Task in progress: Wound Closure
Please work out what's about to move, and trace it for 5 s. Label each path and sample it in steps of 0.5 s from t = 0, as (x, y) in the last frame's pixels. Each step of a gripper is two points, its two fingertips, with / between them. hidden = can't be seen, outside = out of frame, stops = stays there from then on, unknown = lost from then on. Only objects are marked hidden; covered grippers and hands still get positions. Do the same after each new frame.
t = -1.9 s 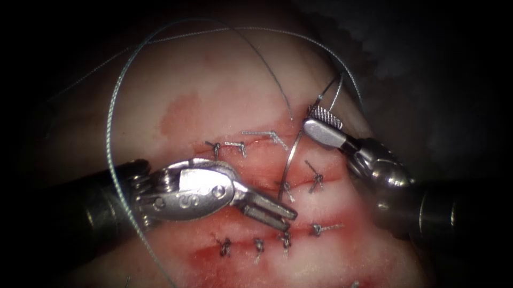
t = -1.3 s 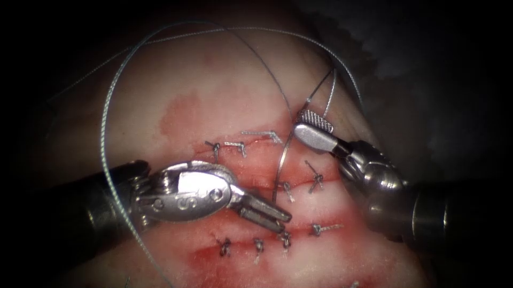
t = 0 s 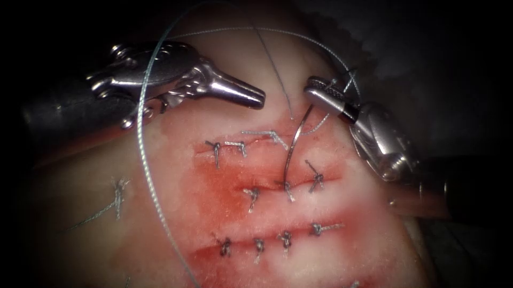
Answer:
curved suture needle: (305, 117) (312, 88) (314, 80) (312, 86) (310, 91) (305, 87) (303, 92) (302, 97) (299, 92) (293, 92) (289, 94)
left gripper: (264, 95)/(262, 105) (288, 119)/(286, 125) (296, 126)/(295, 131) (299, 125)/(297, 130) (303, 126)/(300, 131) (298, 128)/(295, 132) (296, 132)/(294, 136) (295, 132)/(292, 135) (294, 130)/(291, 132) (294, 128)/(290, 130) (290, 128)/(287, 131)
right gripper: (306, 91)/(310, 80) (325, 62)/(330, 49) (326, 52)/(332, 38) (319, 57)/(323, 43) (314, 62)/(316, 48) (304, 59)/(307, 45) (298, 65)/(301, 51) (292, 71)/(294, 58) (290, 68)/(292, 56) (284, 69)/(285, 56) (279, 72)/(281, 59)

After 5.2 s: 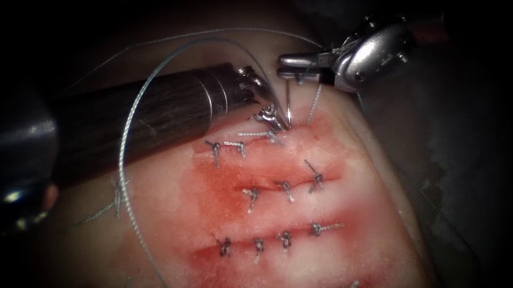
right gripper: (277, 73)/(280, 60) (277, 70)/(279, 56) (275, 74)/(275, 60) (272, 76)/(272, 64) (271, 74)/(270, 61) (270, 71)/(269, 58) (272, 76)/(270, 62) (273, 79)/(270, 66) (269, 77)/(267, 63) (267, 62)/(267, 48) (267, 59)/(267, 45)

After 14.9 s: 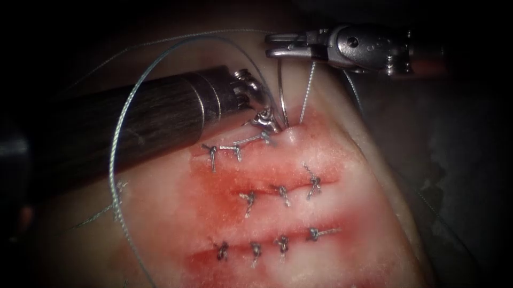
curved suture needle: (281, 91) (282, 91) (282, 90) (282, 90) (283, 88) (285, 83) (285, 83) (285, 83) (285, 81) (285, 82) (285, 86)
right gripper: (266, 52)/(266, 38) (267, 50)/(267, 37) (268, 48)/(268, 36) (268, 48)/(268, 35) (269, 46)/(270, 33) (269, 41)/(271, 29) (269, 41)/(271, 28) (269, 40)/(271, 27) (270, 37)/(272, 24) (271, 37)/(273, 24) (271, 42)/(273, 29)

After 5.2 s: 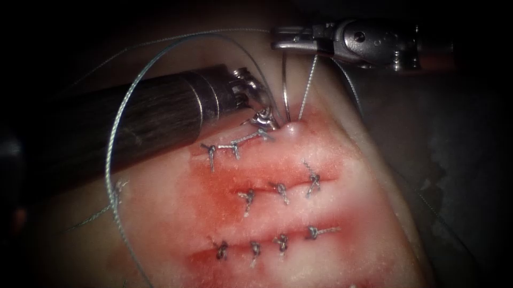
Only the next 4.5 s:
curved suture needle: (285, 88) (285, 85) (285, 82) (285, 80) (285, 82) (286, 82) (286, 81) (287, 82) (291, 88) (297, 100)
left gripper: (280, 129)/(277, 131) (280, 128)/(277, 131) (280, 128)/(277, 130) (280, 127)/(277, 130) (280, 128)/(277, 130) (280, 128)/(277, 131) (281, 128)/(277, 131) (281, 127)/(278, 130) (283, 118)/(280, 122) (277, 101)/(273, 107)
right gripper: (272, 45)/(273, 31) (272, 42)/(273, 28) (273, 39)/(274, 25) (273, 36)/(274, 22) (273, 37)/(275, 23) (275, 33)/(278, 20) (278, 30)/(281, 17) (281, 30)/(284, 18) (285, 40)/(288, 29) (291, 57)/(294, 46)

